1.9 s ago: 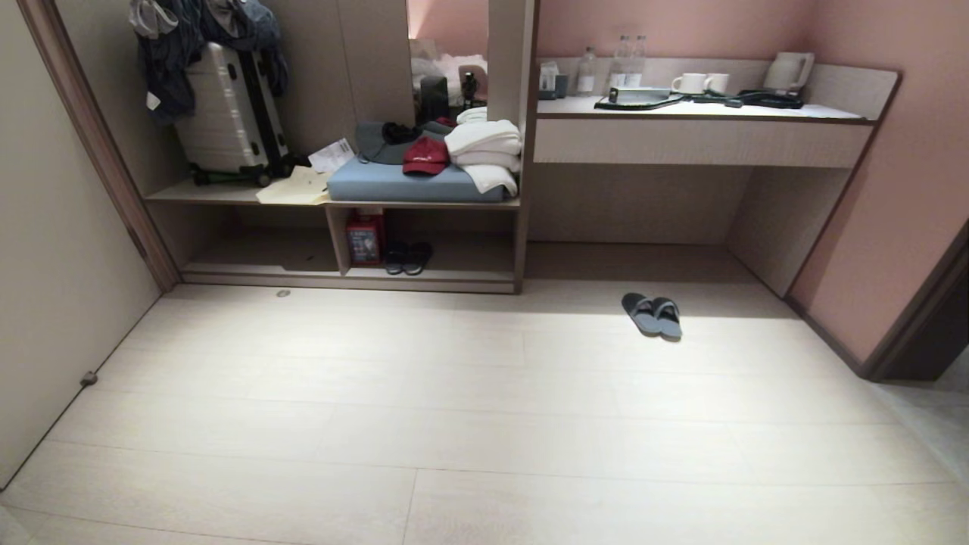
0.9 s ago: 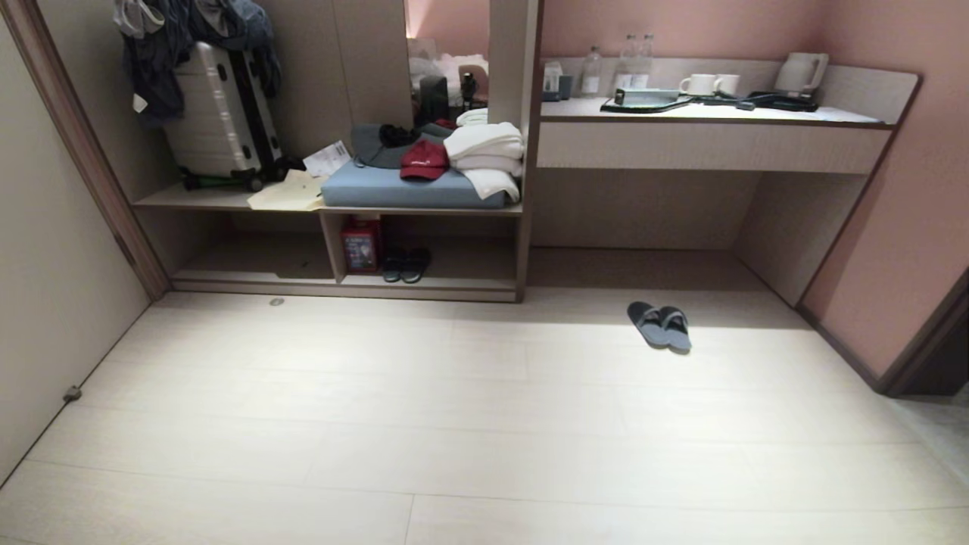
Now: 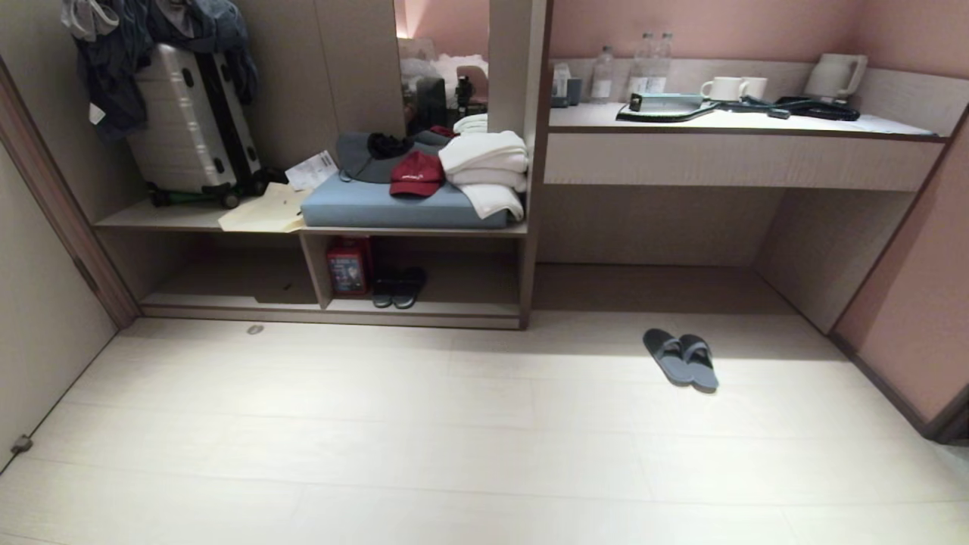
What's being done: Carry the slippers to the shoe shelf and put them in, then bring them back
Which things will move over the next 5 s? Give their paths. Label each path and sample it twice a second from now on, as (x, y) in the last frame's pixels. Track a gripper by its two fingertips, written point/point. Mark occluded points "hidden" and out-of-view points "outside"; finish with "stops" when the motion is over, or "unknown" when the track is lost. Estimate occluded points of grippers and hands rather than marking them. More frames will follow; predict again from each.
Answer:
grey slipper: (666, 356) (681, 377) (695, 400) (714, 430) (732, 461) (745, 483) (736, 487) (705, 490) (672, 490) (645, 490) (617, 490)
grey slipper: (698, 362) (714, 383) (730, 409) (751, 440) (773, 471) (788, 494) (778, 498) (748, 501) (716, 502) (688, 502) (661, 501)

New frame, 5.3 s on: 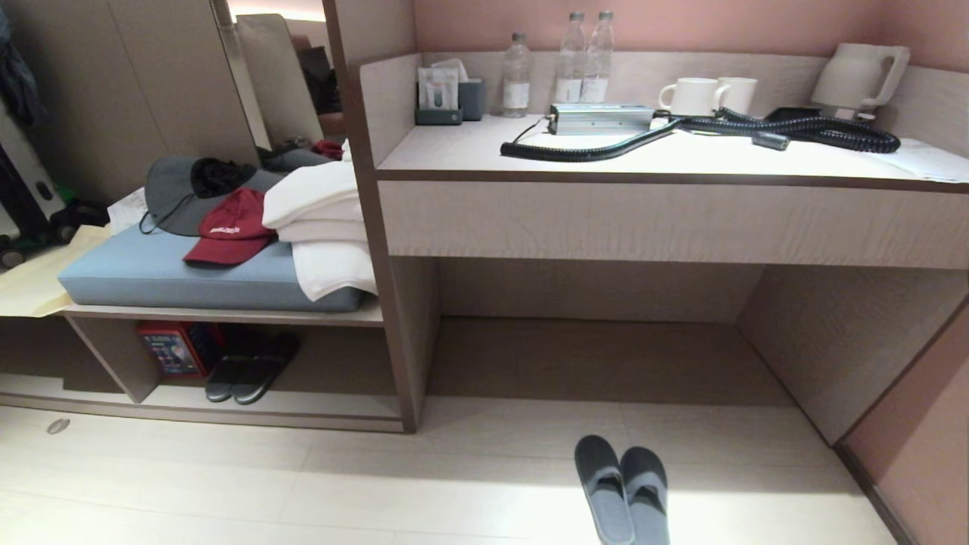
grey slipper: (603, 490) (604, 468) (607, 445) (611, 424) (615, 403) (621, 382) (628, 362) (638, 342) (654, 322) (669, 303) (685, 285)
grey slipper: (647, 501) (648, 481) (651, 459) (655, 438) (660, 418) (668, 397) (678, 379) (690, 359) (709, 340) (728, 322) (746, 306)

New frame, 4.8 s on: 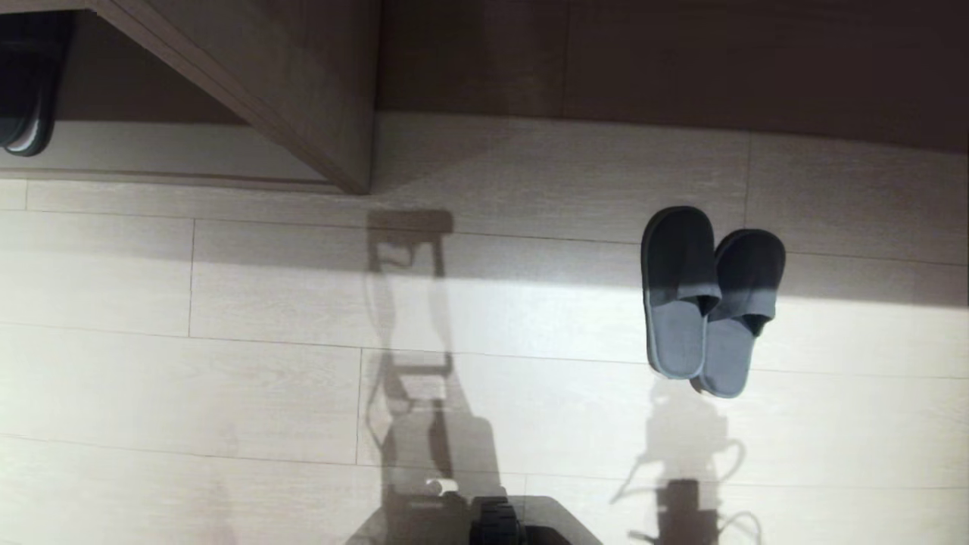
grey slipper: (678, 291) (695, 277) (712, 264) (728, 251) (728, 251) (728, 251) (728, 251) (728, 251) (724, 244) stops
grey slipper: (739, 310) (758, 299) (777, 288) (795, 277) (795, 277) (795, 277) (795, 277) (795, 277) (799, 267) (799, 262) (799, 258)
robot's right gripper: outside outside outside outside outside (806, 355)/(847, 355) (754, 304)/(818, 310) (733, 275)/(800, 287) (732, 243)/(803, 257) (725, 246)/(796, 258) (718, 237)/(789, 248)

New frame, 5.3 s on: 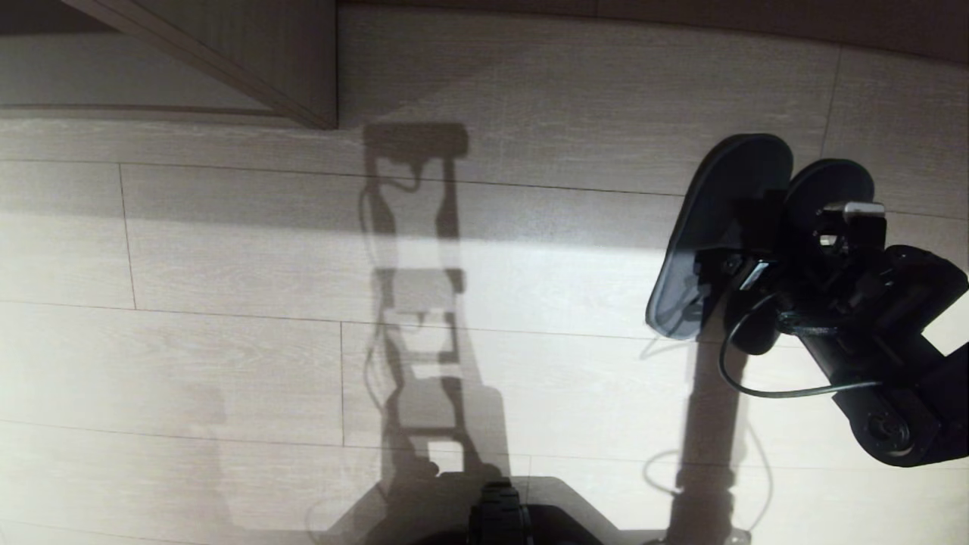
grey slipper: (721, 235) (718, 229) (734, 247) hidden hidden hidden hidden (945, 509) stops
robot's right gripper: (716, 228)/(790, 234) (740, 228)/(763, 229) (757, 243)/(760, 243) (807, 277)/(810, 276) (939, 330)/(943, 329) outside outside outside stops

